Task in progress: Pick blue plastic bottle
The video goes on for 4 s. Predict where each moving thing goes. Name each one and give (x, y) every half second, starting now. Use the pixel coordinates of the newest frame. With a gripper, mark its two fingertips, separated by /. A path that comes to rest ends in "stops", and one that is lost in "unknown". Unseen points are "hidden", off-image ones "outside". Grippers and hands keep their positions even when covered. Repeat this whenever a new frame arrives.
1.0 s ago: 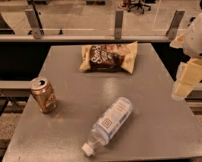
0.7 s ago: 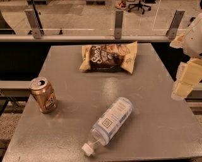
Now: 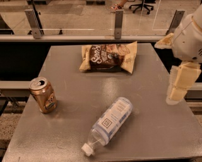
clear plastic bottle with blue label: (110, 124) (110, 124) (110, 124) (110, 124) (110, 124) (109, 123) (108, 122) (110, 117) (116, 103)
robot gripper: (155, 46)/(170, 103) (131, 55)/(158, 113) (109, 66)/(146, 124) (96, 80)/(141, 130) (90, 92)/(140, 133) (95, 99)/(134, 130) (101, 105)/(128, 127) (107, 105)/(125, 121) (114, 90)/(132, 110)

